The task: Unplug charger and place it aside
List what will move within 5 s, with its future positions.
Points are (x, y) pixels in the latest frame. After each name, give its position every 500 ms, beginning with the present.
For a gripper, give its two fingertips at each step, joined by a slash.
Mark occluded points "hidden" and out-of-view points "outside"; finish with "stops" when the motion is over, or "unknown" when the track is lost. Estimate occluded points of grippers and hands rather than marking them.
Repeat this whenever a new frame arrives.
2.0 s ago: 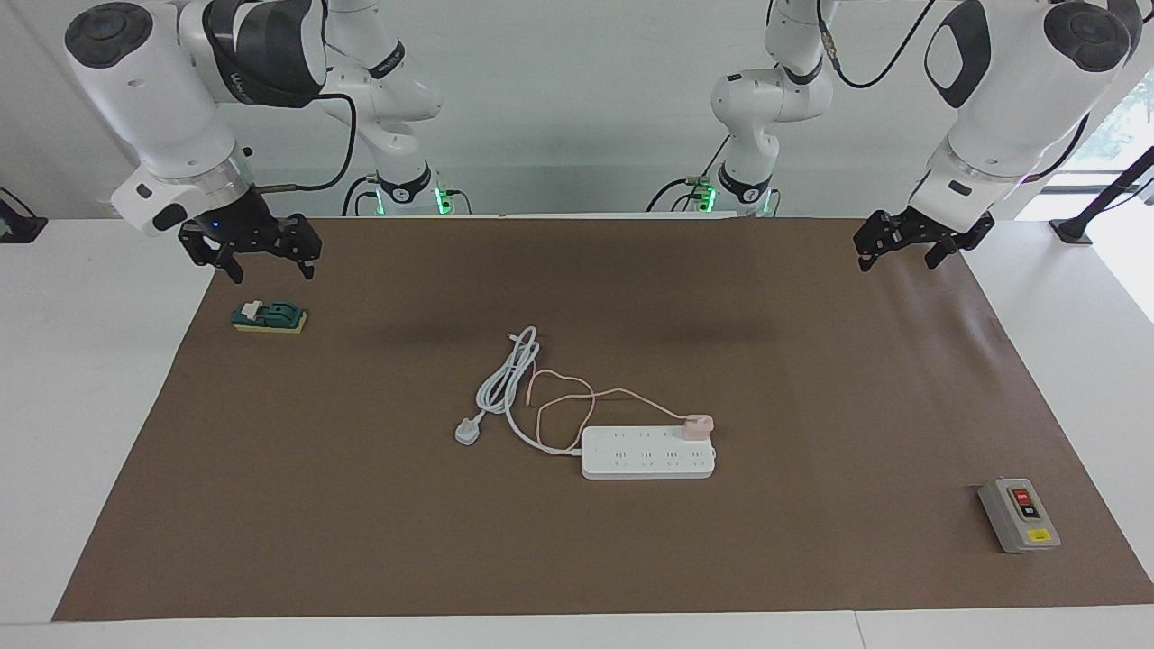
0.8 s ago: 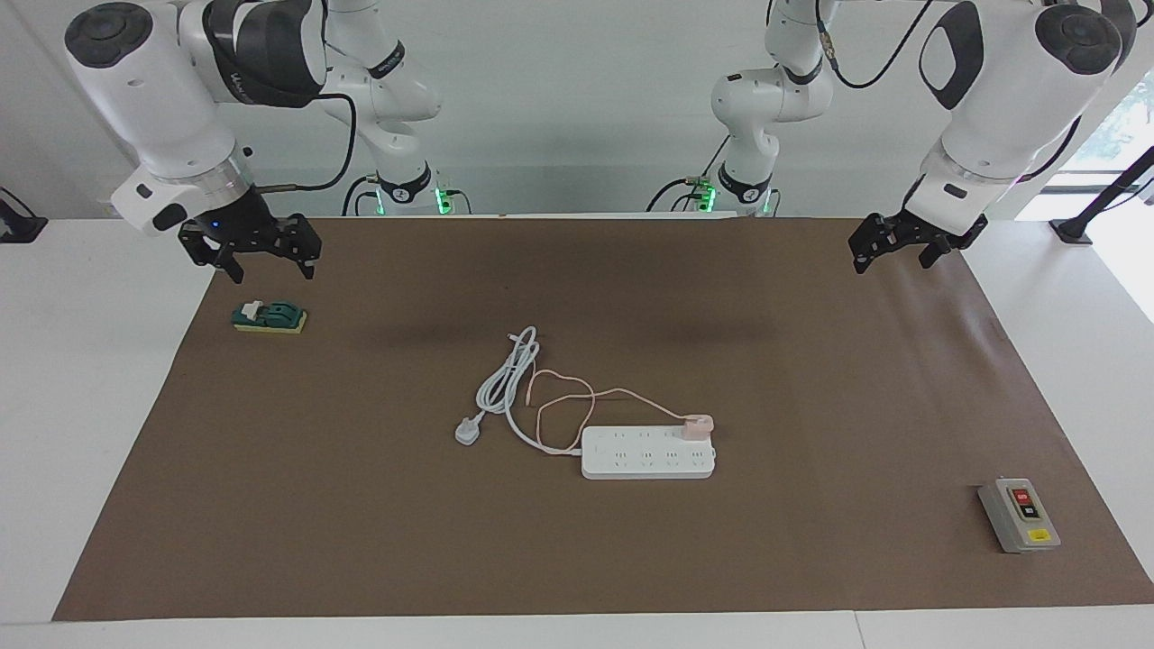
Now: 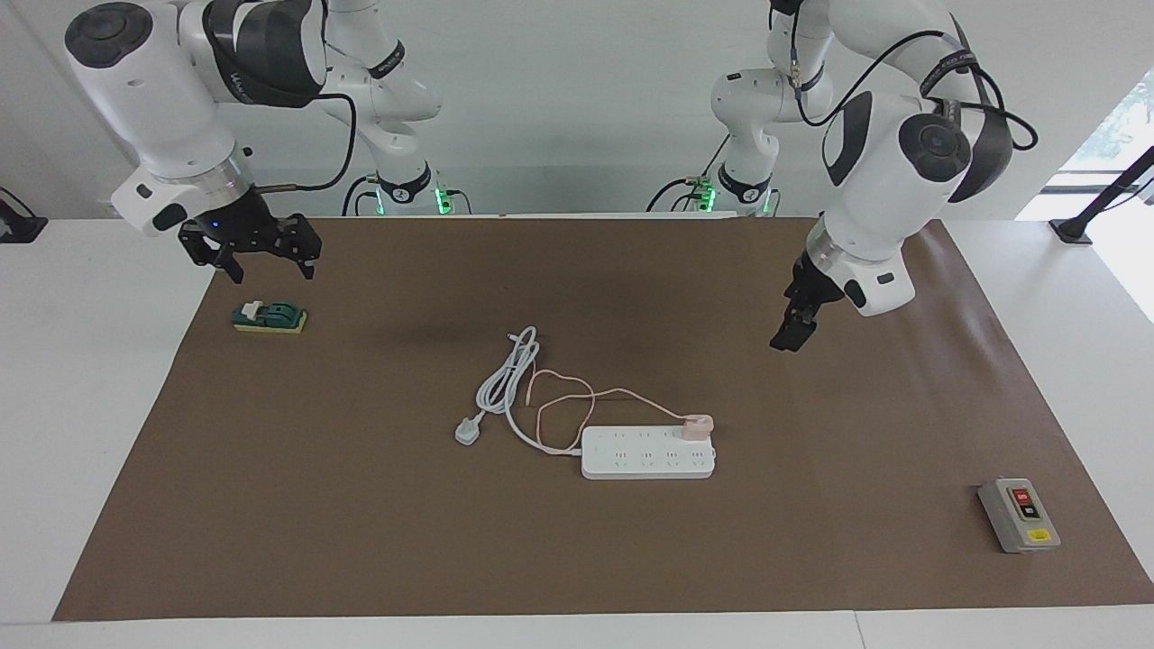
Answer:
robot's left gripper: (780, 345)/(792, 299) (753, 402)/(740, 352) (733, 437)/(713, 388) (724, 450)/(705, 402) (711, 451)/(694, 404) (701, 437)/(699, 432) stops
robot's right gripper: (242, 278)/(308, 274) (244, 274)/(309, 270) (241, 265)/(305, 262) (250, 267)/(300, 289) (353, 302)/(367, 344) (467, 351)/(466, 398) (527, 392)/(531, 442) (578, 414)/(586, 463) (596, 412)/(606, 459) (599, 414)/(609, 461) (598, 423)/(607, 471)

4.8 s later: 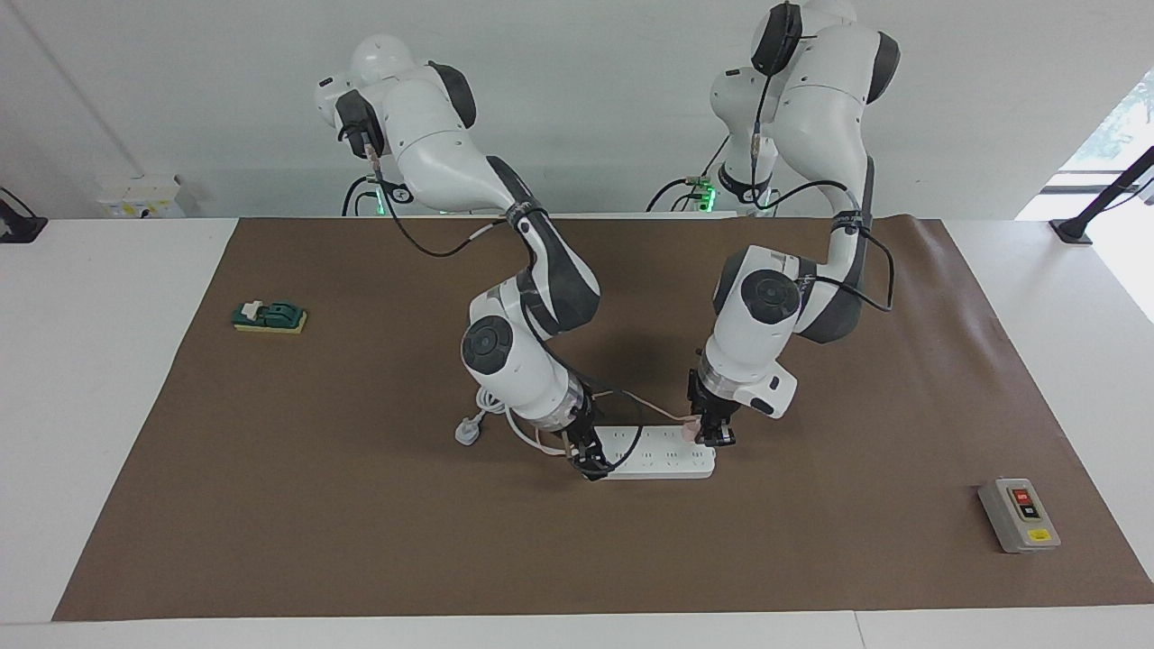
pink charger with cable: (698, 425) (698, 425) (698, 425) (698, 425) (698, 425) (706, 422) (799, 382) (900, 348) (907, 347) (890, 348) (869, 348)
robot's left gripper: (700, 435)/(700, 434) (700, 435)/(700, 434) (700, 435)/(700, 434) (700, 435)/(700, 434) (700, 435)/(700, 434) (709, 431)/(708, 429) (802, 387)/(802, 386) (921, 352)/(921, 351) (976, 348)/(976, 348) (913, 359)/(924, 339) (874, 331)/(909, 303)
robot's right gripper: (599, 421)/(608, 469) (597, 428)/(604, 475) (596, 431)/(602, 478) (596, 432)/(602, 477) (596, 433)/(602, 477) (597, 433)/(602, 477) (597, 430)/(603, 478) (566, 411)/(571, 462) (466, 387)/(482, 431) (320, 302)/(369, 320) (272, 278)/(329, 283)

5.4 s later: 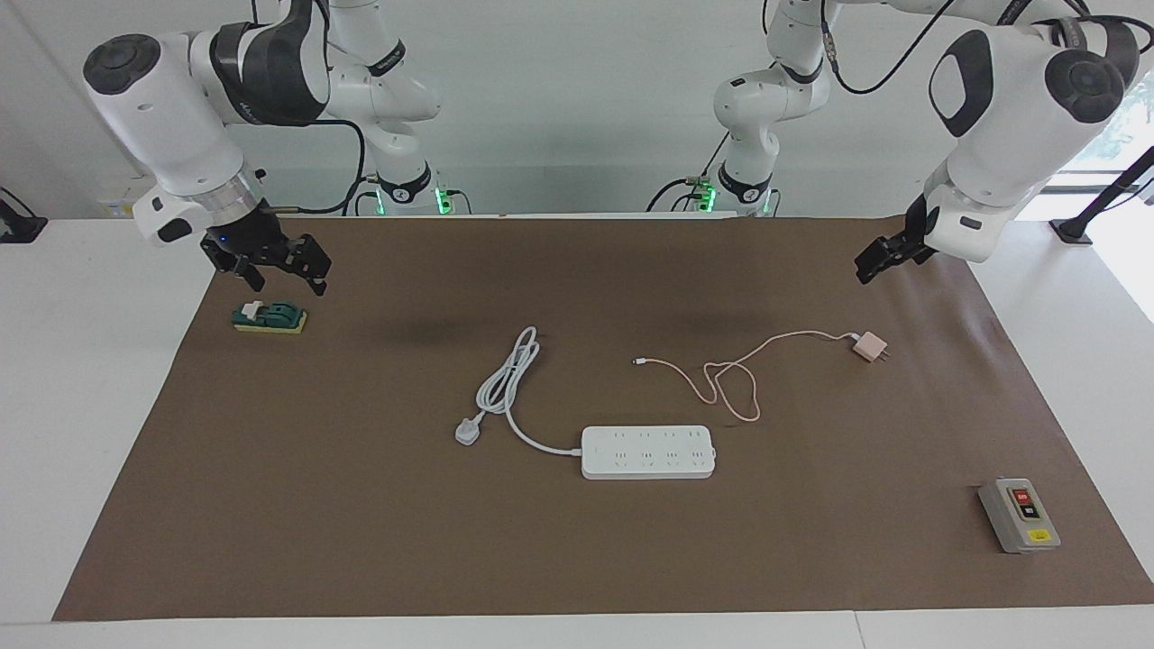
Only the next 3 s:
robot's left gripper: (866, 277)/(916, 258) (865, 239)/(922, 230) (869, 216)/(930, 212) (852, 236)/(910, 233) stops
robot's right gripper: (263, 287)/(320, 290) (259, 277)/(319, 277) (250, 263)/(311, 262) stops

